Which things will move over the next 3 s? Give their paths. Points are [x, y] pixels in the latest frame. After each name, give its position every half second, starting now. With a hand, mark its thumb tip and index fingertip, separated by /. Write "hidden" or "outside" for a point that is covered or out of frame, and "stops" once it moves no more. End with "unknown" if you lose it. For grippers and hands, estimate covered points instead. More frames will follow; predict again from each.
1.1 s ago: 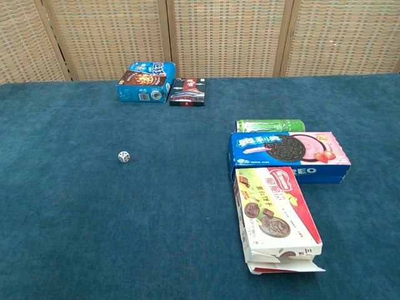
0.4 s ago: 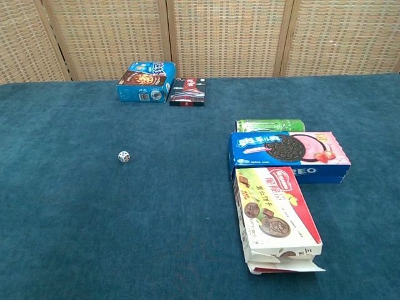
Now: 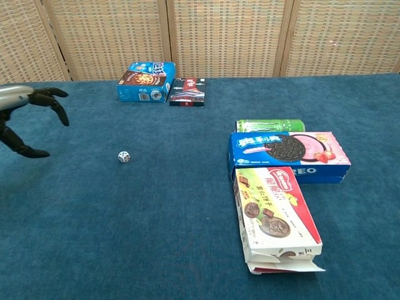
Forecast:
small white die: [124, 157] [124, 157] [124, 157] [121, 156] [119, 104] [126, 107] [86, 156]
robot hand: [48, 154]/[67, 124] [102, 157]/[113, 139] [117, 161]/[126, 146] [121, 162]/[123, 151] [119, 110]/[121, 99] [111, 70]/[123, 41] [94, 73]/[106, 13]

